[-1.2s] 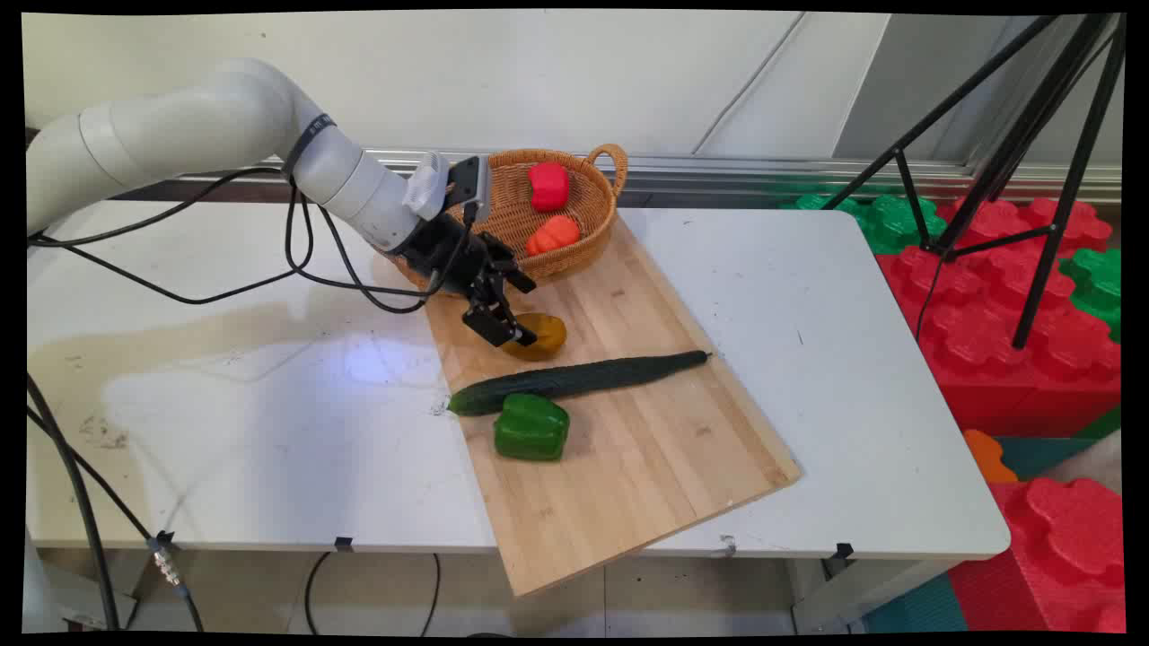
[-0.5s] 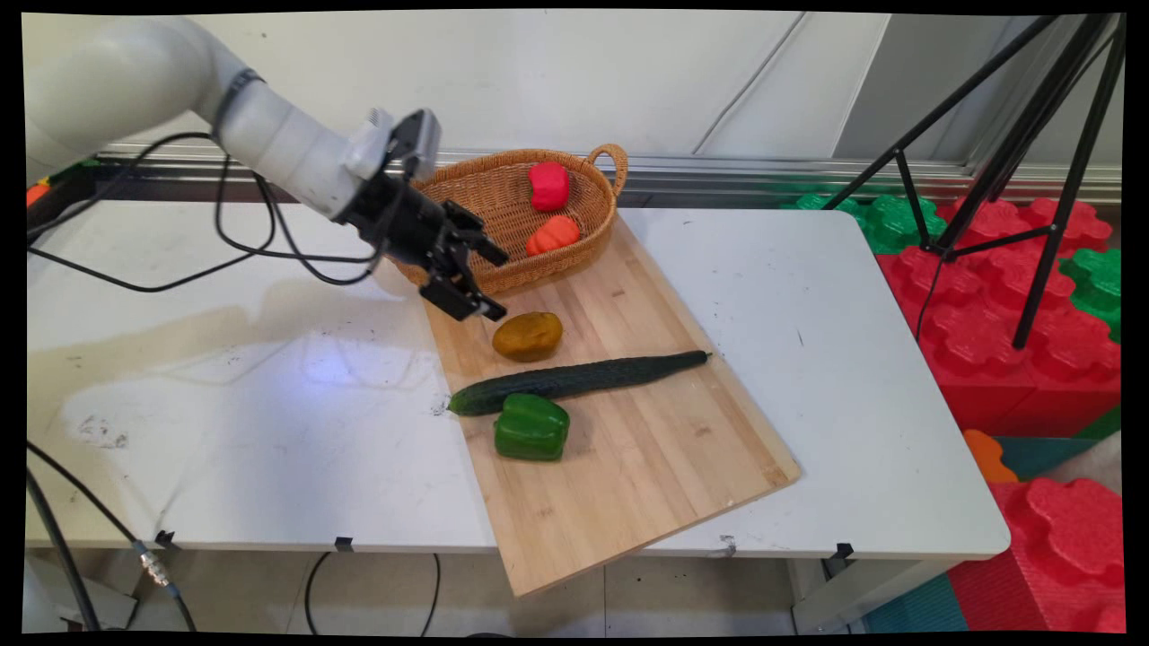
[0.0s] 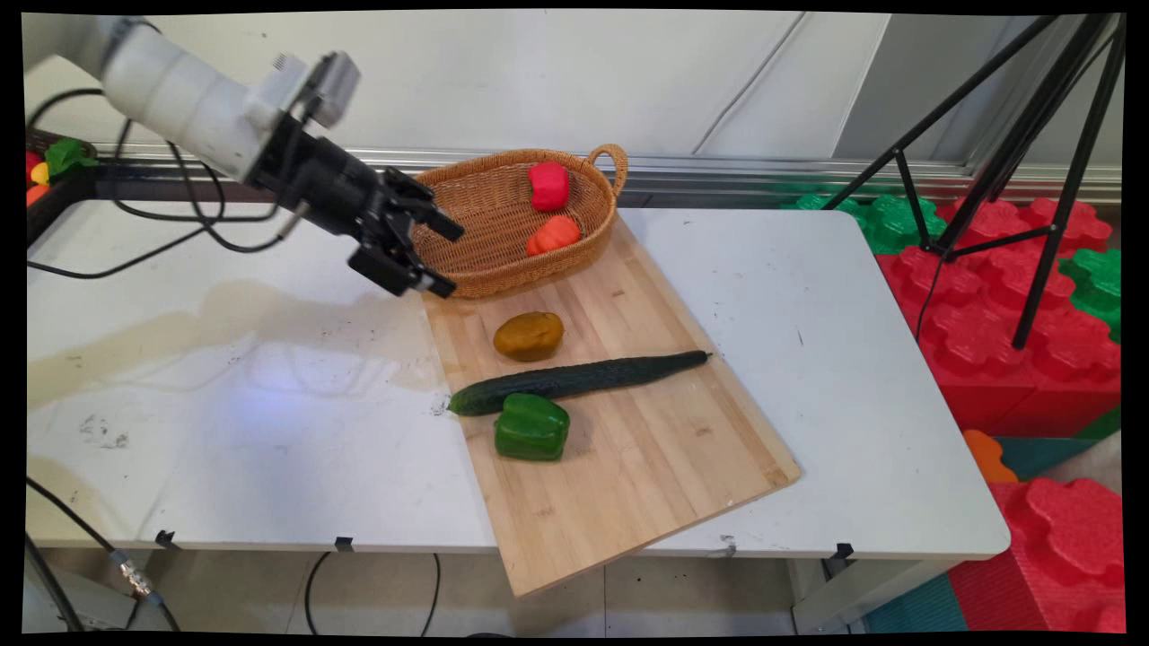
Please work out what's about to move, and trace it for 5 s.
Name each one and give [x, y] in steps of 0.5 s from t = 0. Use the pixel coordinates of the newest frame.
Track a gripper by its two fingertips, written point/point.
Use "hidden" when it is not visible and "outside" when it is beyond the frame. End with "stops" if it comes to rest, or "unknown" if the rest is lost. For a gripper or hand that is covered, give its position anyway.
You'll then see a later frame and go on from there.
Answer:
long dark green cucumber: [573, 379] [573, 379] [573, 379] [573, 379] [573, 379] [573, 379] [573, 379] [572, 377] [571, 373] [567, 356] [564, 339]
black two-finger gripper: [449, 291]/[460, 233] [458, 285]/[468, 226] [468, 279]/[476, 218] [494, 287]/[499, 227] [553, 325]/[553, 266] [582, 356]/[583, 299] [589, 377]/[597, 322] [599, 384]/[607, 338] [607, 377]/[614, 355] [604, 356]/[611, 336] [601, 336]/[609, 316]

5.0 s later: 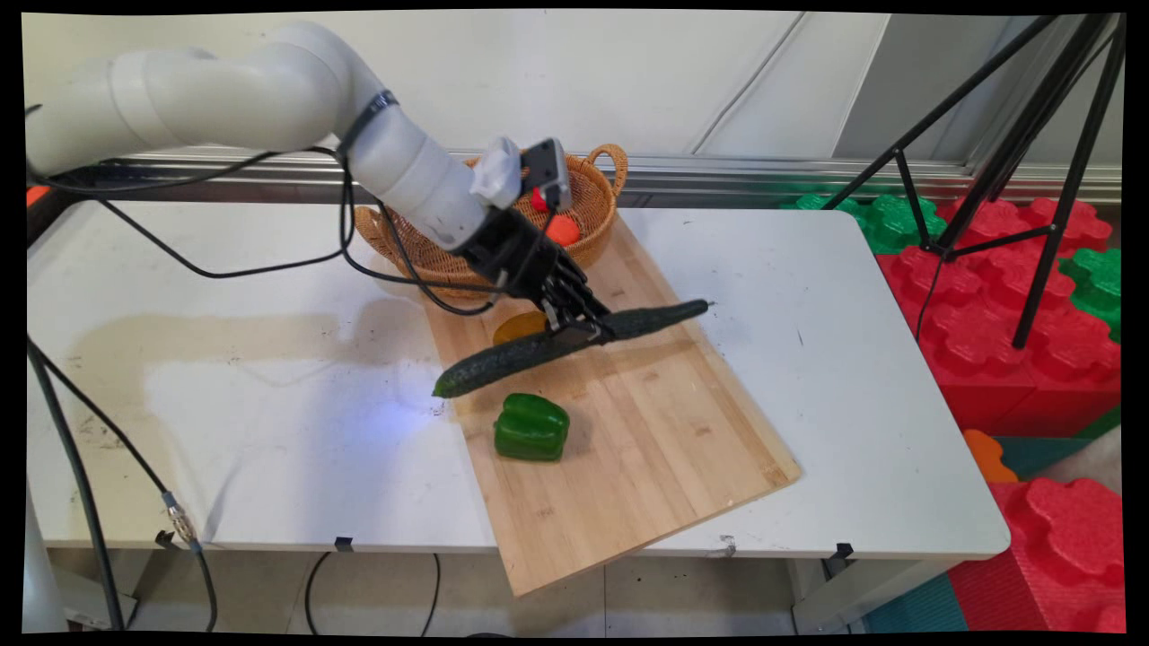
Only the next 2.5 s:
long dark green cucumber: [564, 339] [543, 291] [507, 223] [491, 183] [491, 166] [492, 153]
black two-finger gripper: [601, 336]/[609, 316] [574, 285]/[582, 264] [531, 217]/[541, 194] [511, 176]/[522, 153] [510, 158]/[521, 137] [510, 144]/[521, 124]

